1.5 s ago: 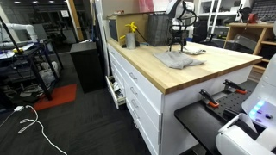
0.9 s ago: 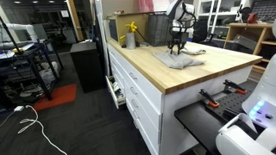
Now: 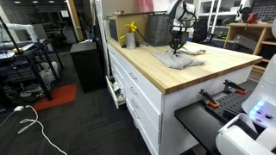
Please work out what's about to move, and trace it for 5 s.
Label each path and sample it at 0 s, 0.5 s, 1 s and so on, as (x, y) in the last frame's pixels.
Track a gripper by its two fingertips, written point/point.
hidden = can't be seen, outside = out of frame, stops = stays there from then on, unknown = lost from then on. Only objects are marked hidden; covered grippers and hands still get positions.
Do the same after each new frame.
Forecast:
gripper: (175, 54)/(175, 54) (177, 54)/(174, 54) (183, 53)/(173, 52) (184, 53)/(173, 52) (182, 53)/(177, 53) (176, 53)/(176, 53) (174, 52)/(174, 52) (170, 46)/(170, 46) (163, 46)/(163, 46) (157, 45)/(157, 45) (152, 42)/(152, 42)

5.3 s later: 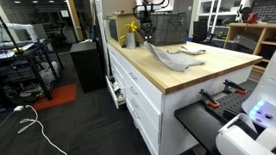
gray cloth: (173, 59) (171, 59) (169, 59) (167, 61) (167, 62) stops
gripper: (149, 43)/(149, 43) (145, 41)/(145, 41) (139, 39)/(139, 39) (137, 33)/(133, 32) (145, 33)/(135, 30) (156, 41)/(146, 39) (168, 52)/(158, 51) (174, 55)/(165, 54) (174, 54)/(166, 52) (170, 52)/(165, 51) (166, 51)/(166, 51)

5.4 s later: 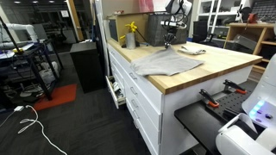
gripper: (167, 48)/(166, 48) (170, 46)/(170, 46) (171, 45)/(171, 45) (172, 45)/(168, 44) (169, 51)/(160, 50) (167, 59)/(161, 58) (164, 60)/(163, 60) (164, 60)/(164, 60) (169, 58)/(169, 58) (170, 56)/(165, 55) (160, 52)/(153, 50)

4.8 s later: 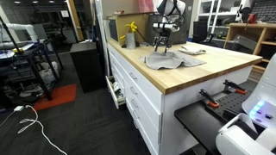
gripper: (165, 53)/(157, 51) (157, 53)/(154, 53) (158, 60)/(158, 60) (159, 63)/(159, 63) (157, 64)/(157, 64) (153, 67)/(153, 67) (154, 68)/(154, 68) (155, 63)/(155, 63) (156, 48)/(156, 48) (151, 46)/(151, 46) (147, 52)/(147, 52)

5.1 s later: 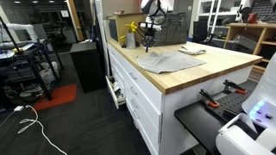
gripper: (147, 52)/(147, 52) (144, 57)/(144, 57) (143, 58)/(142, 58) (139, 59)/(138, 59) (134, 56)/(134, 56) (139, 58)/(139, 58) (137, 59)/(137, 59) (136, 59)/(136, 59) (137, 51)/(137, 51) (143, 52)/(143, 52) (148, 50)/(144, 51)

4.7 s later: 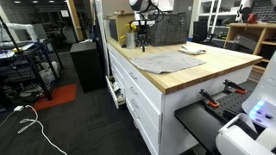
gripper: (144, 52)/(144, 52) (148, 52)/(143, 52) (151, 53)/(141, 54) (151, 63)/(143, 62) (152, 62)/(148, 61) (159, 59)/(147, 57) (162, 70)/(148, 66) (165, 74)/(151, 69) (165, 77)/(152, 70) (160, 74)/(154, 71) (154, 73)/(152, 72)

